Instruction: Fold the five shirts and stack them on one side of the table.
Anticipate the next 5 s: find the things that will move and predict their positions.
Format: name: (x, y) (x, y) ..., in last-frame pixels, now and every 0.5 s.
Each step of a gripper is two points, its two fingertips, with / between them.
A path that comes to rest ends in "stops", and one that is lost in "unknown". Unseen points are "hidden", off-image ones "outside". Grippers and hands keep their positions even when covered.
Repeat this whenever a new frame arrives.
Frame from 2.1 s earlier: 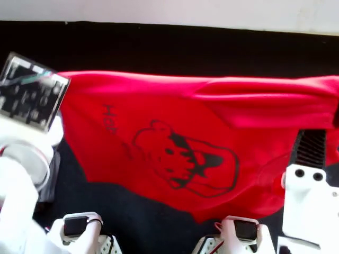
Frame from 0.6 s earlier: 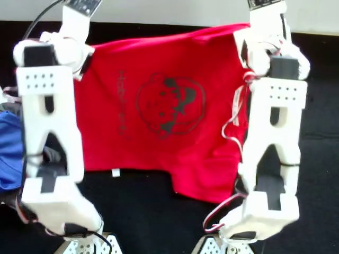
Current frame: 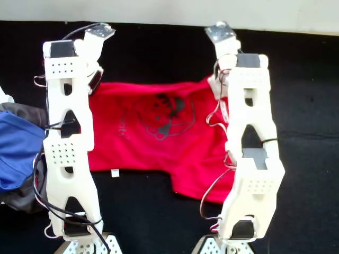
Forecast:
red T-shirt: (165, 132) (165, 138) (164, 144) (164, 147) (164, 147) (164, 147) (164, 148) (165, 147) (166, 129) stops
left gripper: (85, 99)/(87, 97) (82, 126)/(84, 123) (79, 152)/(81, 149) (82, 169)/(85, 166) (81, 158)/(87, 157) (74, 151)/(87, 156) (65, 121)/(77, 119) (87, 123)/(99, 116) (88, 112)/(96, 107) (76, 114)/(86, 109) (72, 138)/(83, 137)
right gripper: (222, 94)/(225, 92) (224, 128)/(228, 126) (227, 161)/(230, 160) (228, 176)/(232, 174) (229, 176)/(236, 173) (229, 177)/(240, 174) (229, 140)/(242, 138) (213, 126)/(226, 122) (224, 105)/(233, 103) (229, 99)/(239, 97) (226, 94)/(237, 92)

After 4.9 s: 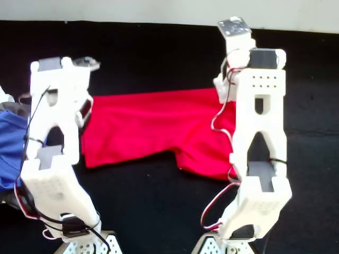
left gripper: (70, 137)/(82, 135) (76, 142)/(87, 143) (80, 146)/(90, 148) (77, 143)/(85, 143) (76, 142)/(86, 144) (75, 138)/(84, 140) (75, 137)/(86, 138) (79, 141)/(94, 140) (82, 141)/(95, 140) (85, 140)/(90, 139) (84, 130)/(91, 130)
right gripper: (228, 92)/(239, 91) (220, 101)/(231, 99) (213, 108)/(225, 105) stops

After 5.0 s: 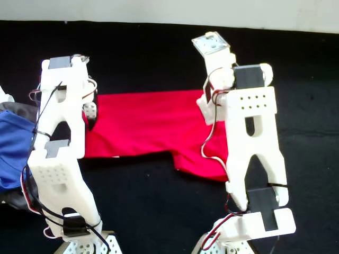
left gripper: (84, 130)/(91, 130) (85, 140)/(93, 139) (85, 137)/(95, 136) (86, 138)/(95, 137) (86, 139)/(95, 138) (87, 140)/(94, 139) (88, 128)/(93, 128) (88, 131)/(93, 131) (85, 133)/(93, 133) (76, 117)/(89, 117) (81, 109)/(93, 106)

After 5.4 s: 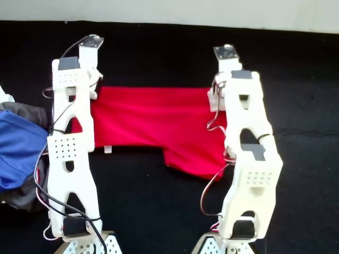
left gripper: (85, 102)/(96, 97) (68, 93)/(78, 87) (64, 126)/(74, 123) (67, 129)/(75, 127) (70, 132)/(75, 130) (72, 134)/(75, 132) stops
right gripper: (219, 106)/(228, 104) (220, 94)/(230, 92) (207, 105)/(219, 103) (200, 129)/(210, 126) (192, 153)/(201, 149) (188, 168)/(195, 163) (198, 142)/(202, 140) (198, 113)/(202, 111) (200, 99)/(206, 97) (198, 127)/(209, 122) (188, 164)/(199, 156)

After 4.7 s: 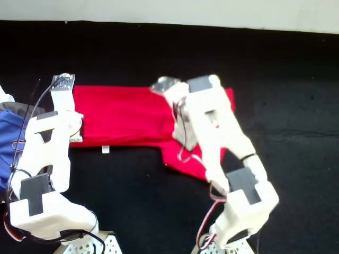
red T-shirt: (156, 123) (156, 123) (156, 125) (154, 121) (152, 117) stops
left gripper: (72, 134)/(75, 132) (72, 134)/(75, 132) (72, 134)/(75, 132) (72, 134)/(75, 132) (72, 134)/(75, 132) (72, 134)/(75, 132) (72, 134)/(75, 132) (72, 134)/(75, 132) (72, 134)/(75, 132) (61, 119)/(73, 117) (60, 113)/(76, 111)
right gripper: (191, 150)/(202, 144) (186, 173)/(197, 165) (192, 170)/(195, 168) (194, 144)/(198, 142) (197, 118)/(201, 116) (188, 106)/(193, 104) (163, 116)/(169, 113) (146, 124)/(153, 120) (143, 126)/(149, 122) (157, 97)/(164, 93) (192, 95)/(199, 93)

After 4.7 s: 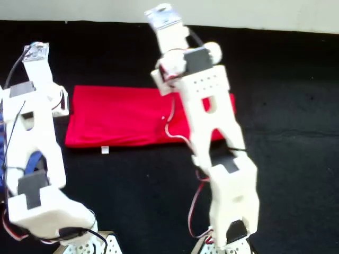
red T-shirt: (150, 117) (150, 117) (150, 117) (150, 116) (150, 115) (162, 112) (175, 111) stops
left gripper: (54, 110)/(71, 107) (64, 115)/(79, 114) (75, 120)/(85, 120) (93, 114)/(102, 114) (112, 107)/(118, 108) (154, 105)/(159, 106) (188, 102)/(192, 104) (179, 91)/(184, 93) (186, 100)/(192, 103) (199, 115)/(206, 119) (198, 111)/(206, 116)
right gripper: (167, 77)/(175, 75) (208, 106)/(216, 105) (247, 132)/(255, 132) (248, 154)/(255, 154) (250, 175)/(255, 176) (250, 185)/(255, 186) stops

